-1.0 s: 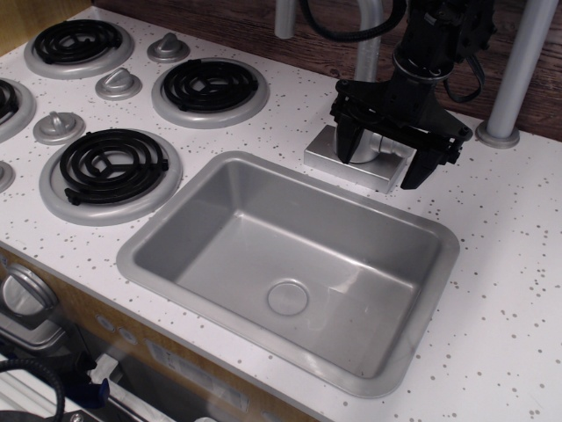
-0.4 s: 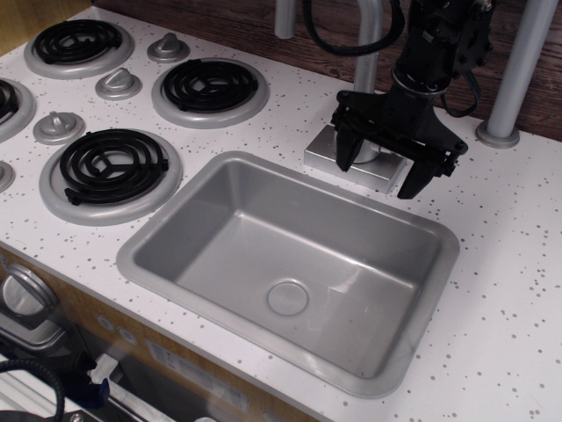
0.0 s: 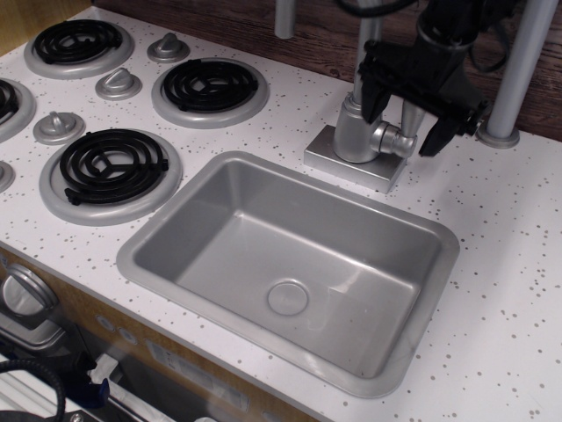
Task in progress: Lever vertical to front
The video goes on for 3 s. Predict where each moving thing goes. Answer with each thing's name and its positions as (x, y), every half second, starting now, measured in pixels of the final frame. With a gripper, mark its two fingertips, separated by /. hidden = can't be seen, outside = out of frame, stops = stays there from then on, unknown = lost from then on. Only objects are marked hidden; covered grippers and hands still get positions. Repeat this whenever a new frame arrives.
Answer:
silver faucet lever: (412, 120) (412, 120) (412, 120) (409, 123) (397, 142) (393, 158) (393, 161)
black robot gripper: (368, 122)/(423, 155) (385, 111)/(436, 144) (399, 97)/(445, 128) (398, 104)/(426, 122) (379, 139)/(407, 156) (371, 167)/(399, 182) (340, 176)/(395, 201)

